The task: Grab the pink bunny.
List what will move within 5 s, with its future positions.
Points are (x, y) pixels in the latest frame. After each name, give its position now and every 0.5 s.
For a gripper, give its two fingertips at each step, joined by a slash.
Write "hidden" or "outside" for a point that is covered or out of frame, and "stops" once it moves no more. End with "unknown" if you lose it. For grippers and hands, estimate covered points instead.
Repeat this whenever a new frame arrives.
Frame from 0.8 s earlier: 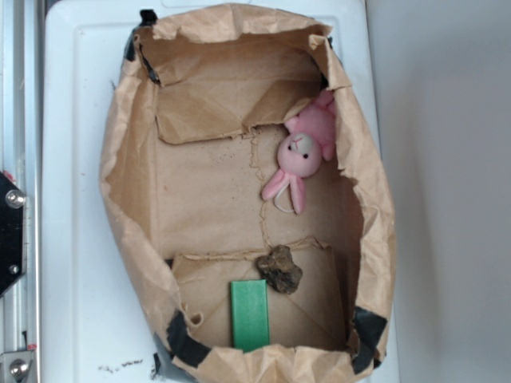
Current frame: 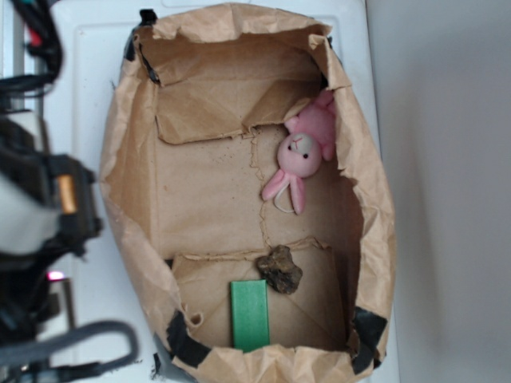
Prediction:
black robot gripper: outside outside outside (246, 214)/(231, 131) (286, 198)/(259, 125) (308, 190)/(272, 122) (289, 194)/(252, 124) (303, 176)/(262, 117) (310, 170)/(271, 119) (316, 166)/(279, 122) (316, 164)/(283, 126)

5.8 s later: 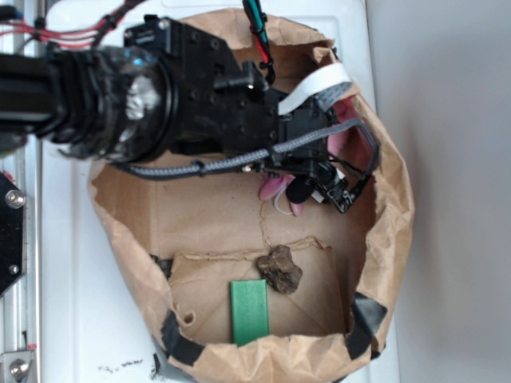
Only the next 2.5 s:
pink plush bunny: (307, 148) (289, 148) (272, 147) (259, 156) stops
black robot gripper: (315, 162)/(291, 132) (293, 163)/(276, 131) (272, 163)/(262, 130) (259, 174)/(255, 138) (263, 175)/(260, 136) (261, 178)/(256, 137)

